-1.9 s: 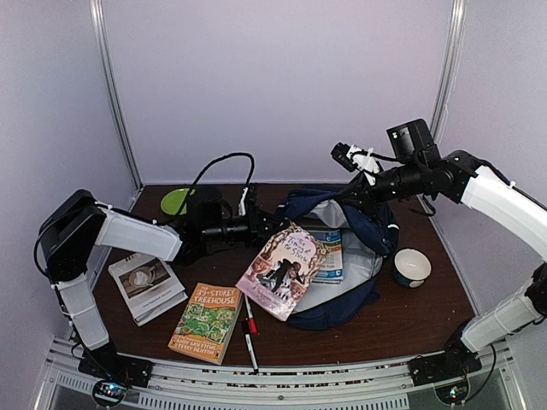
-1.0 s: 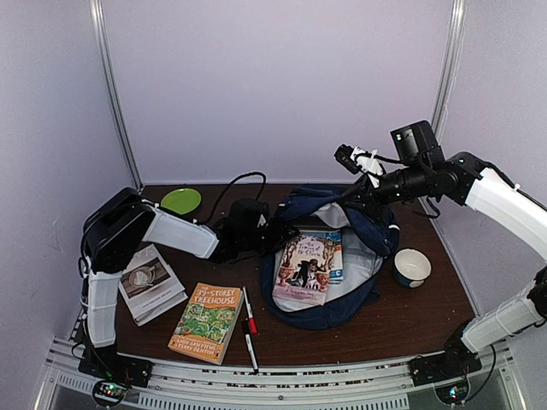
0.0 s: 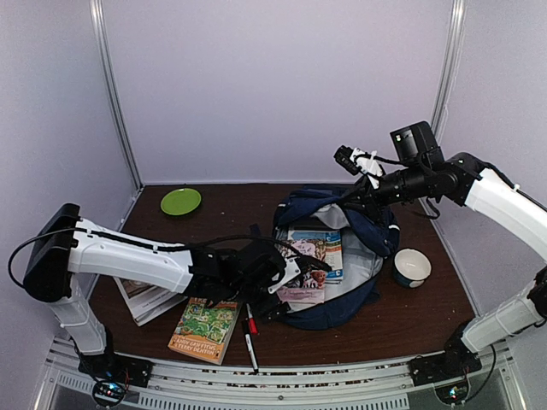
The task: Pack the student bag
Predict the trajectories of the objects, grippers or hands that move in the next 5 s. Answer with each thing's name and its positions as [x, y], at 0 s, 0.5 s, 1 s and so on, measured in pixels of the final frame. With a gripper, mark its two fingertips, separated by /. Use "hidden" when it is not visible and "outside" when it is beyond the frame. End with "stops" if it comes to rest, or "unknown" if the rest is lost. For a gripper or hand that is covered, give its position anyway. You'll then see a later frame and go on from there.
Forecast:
pink paperback book: [301, 270] [303, 266] [303, 246] [303, 233] [303, 233] [303, 233] [303, 233] [303, 233] [311, 232] stops
orange Treehouse book: [207, 322] [207, 322] [207, 322] [207, 322] [207, 322] [207, 322] [207, 322] [217, 321] [247, 319] stops
red-capped marker: [250, 311] [250, 311] [250, 311] [250, 311] [250, 311] [250, 311] [250, 311] [254, 310] [287, 312] [294, 313] [294, 313]
black-capped marker: [250, 346] [250, 346] [250, 346] [250, 346] [250, 346] [250, 346] [250, 346] [251, 346] [283, 345] [289, 345] [289, 345]
blue and white book: [314, 255] [314, 255] [314, 255] [314, 255] [314, 255] [314, 255] [314, 255] [314, 255] [324, 252] stops
left gripper: [289, 309]/[285, 314] [296, 301]/[291, 306] [299, 277]/[294, 282] [300, 270]/[295, 275] [213, 269]/[208, 290] [207, 301]/[201, 309] [205, 313]/[198, 319] [208, 322]/[200, 328] [225, 315]/[217, 321] [217, 293]/[210, 300] [230, 289]/[226, 296]
right gripper: [337, 201]/[339, 205] [336, 202]/[338, 207] [337, 201]/[340, 205] [339, 199]/[342, 203] [340, 199]/[343, 203] [340, 200]/[343, 204] [337, 208]/[340, 212] [335, 220]/[338, 224] [338, 218]/[340, 223] stops

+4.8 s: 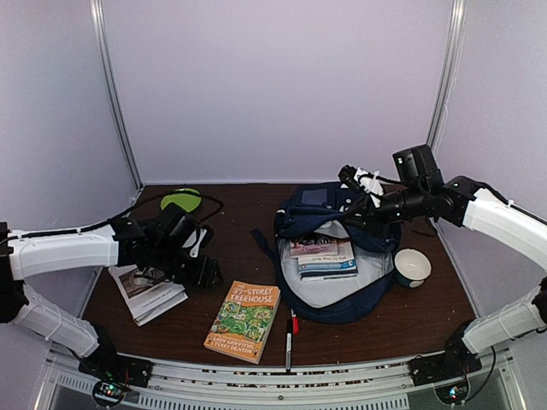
orange Treehouse book: [244, 320] [244, 320] [244, 320] [231, 316] [223, 314] [225, 314] [225, 314] [220, 312] [216, 310] [210, 307] [200, 305]
left gripper: [223, 278]/[216, 285] [245, 311]/[247, 317] [262, 336]/[269, 341] [242, 328]/[253, 336] [223, 320]/[240, 330] [220, 315]/[237, 325] [216, 311]/[233, 320] [218, 308]/[234, 319] [218, 306]/[234, 318] [223, 306]/[231, 320] [215, 306]/[223, 319]

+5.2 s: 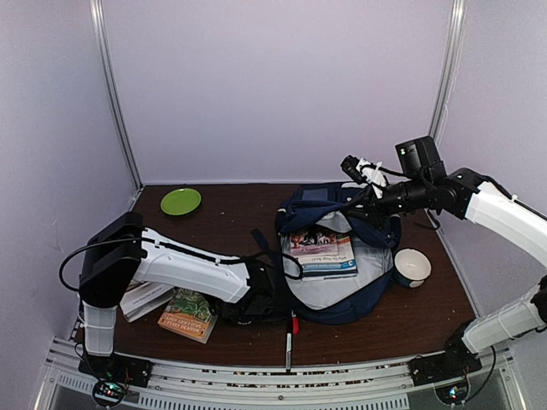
orange Treehouse book: [196, 304] [192, 303] [181, 302] [176, 300] [173, 299] [170, 298] [171, 297] [172, 295] [196, 289] [227, 282] [227, 281]
white book with coffee photo: [141, 282] [137, 281] [129, 277] [125, 276] [122, 274] stops
left gripper: [210, 306]/[219, 318] [208, 305]/[215, 318] [194, 300]/[202, 314] [188, 299]/[199, 310] [184, 299]/[198, 306] [176, 301]/[191, 305] [168, 300]/[175, 305] [168, 294]/[166, 302] [192, 292]/[183, 300] [222, 290]/[207, 298] [214, 281]/[204, 289]
right gripper: [340, 208]/[343, 213] [340, 208]/[343, 213] [341, 208]/[343, 213] [342, 209]/[344, 214] [342, 211]/[345, 215] [343, 214]/[345, 218] [306, 228]/[311, 232] [258, 245]/[266, 248] [240, 265]/[254, 266] [234, 285]/[252, 284] [237, 280]/[253, 278]

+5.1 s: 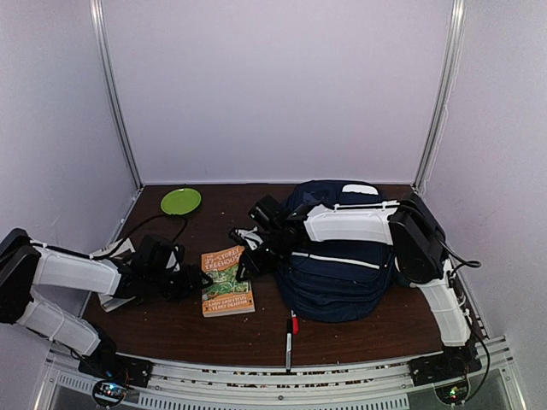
orange Treehouse book: [227, 281] [232, 280] [231, 279] [231, 279] [229, 277] [230, 276] [247, 272] [255, 267] [257, 268] [255, 259] [256, 274]
left gripper: [213, 280]/[203, 288] [220, 279]/[209, 287] [219, 282]/[209, 289] [220, 284]/[209, 291] [220, 284]/[208, 291] [221, 279]/[210, 287] [228, 269]/[223, 279] [241, 255]/[235, 267] [248, 267]/[242, 274] [247, 258]/[242, 264] [248, 273]/[242, 277]
right gripper: [238, 279]/[253, 277] [239, 276]/[256, 273] [248, 267]/[258, 268] [245, 273]/[254, 273] [235, 271]/[245, 272] [227, 265]/[236, 267] [230, 252]/[236, 254] [246, 243]/[253, 246] [270, 252]/[278, 255] [282, 202]/[294, 212] [284, 226]/[293, 230]

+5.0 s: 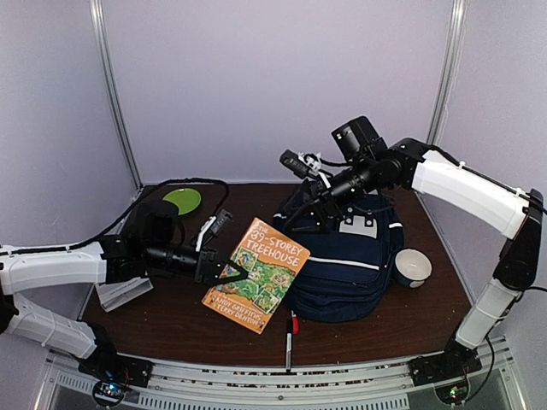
orange Treehouse book: [256, 275] [256, 276] [269, 262] [267, 257] [257, 261] [250, 263] [248, 263] [254, 265] [276, 266] [295, 261] [313, 254]
left gripper: [248, 274]/[242, 278] [247, 275]/[241, 278] [250, 276]/[243, 279] [249, 278]/[242, 281] [243, 281]/[237, 284] [240, 282]/[234, 285] [239, 282]/[233, 286] [244, 284]/[238, 288] [263, 284]/[257, 287] [284, 274]/[278, 278] [305, 263]/[299, 268]
right gripper: [284, 228]/[292, 231] [274, 259]/[282, 261] [285, 246]/[291, 249] [307, 245]/[314, 249] [349, 259]/[359, 262] [350, 294]/[361, 297] [347, 305]/[355, 308] [345, 274]/[351, 277] [349, 214]/[353, 218] [342, 202]/[346, 206] [335, 192]/[338, 196]

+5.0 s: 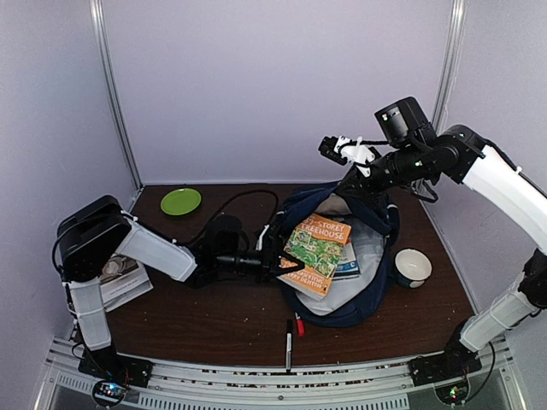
orange Treehouse book: [313, 256] [320, 232] [319, 237] [310, 247] hidden hidden hidden hidden hidden hidden hidden
white book with coffee photo: [120, 273] [120, 273] [120, 273] [120, 273] [120, 273] [120, 273] [120, 273] [128, 268] [147, 255] stops
red-capped marker: [297, 314] [279, 314] stops
black-capped marker: [289, 345] [278, 345] stops
blue and white book: [328, 252] [319, 255] [317, 256] [317, 256] hidden hidden hidden hidden hidden hidden hidden
left gripper: [304, 266]/[298, 270] [314, 237]/[309, 243] [307, 237]/[302, 244] [252, 265]/[247, 270] [155, 258]/[149, 266] [119, 254]/[112, 261] [117, 254]/[109, 261] [130, 251]/[122, 259] [147, 235]/[142, 245] [133, 209]/[128, 219] [139, 205]/[135, 214]
right gripper: [335, 190]/[338, 195] [329, 205]/[333, 209] [329, 213]/[333, 216] [331, 224]/[336, 228] [307, 318]/[323, 320] [305, 312]/[326, 306] [307, 301]/[328, 297] [304, 295]/[325, 292] [304, 280]/[324, 278] [310, 251]/[327, 253] [315, 238]/[332, 242]

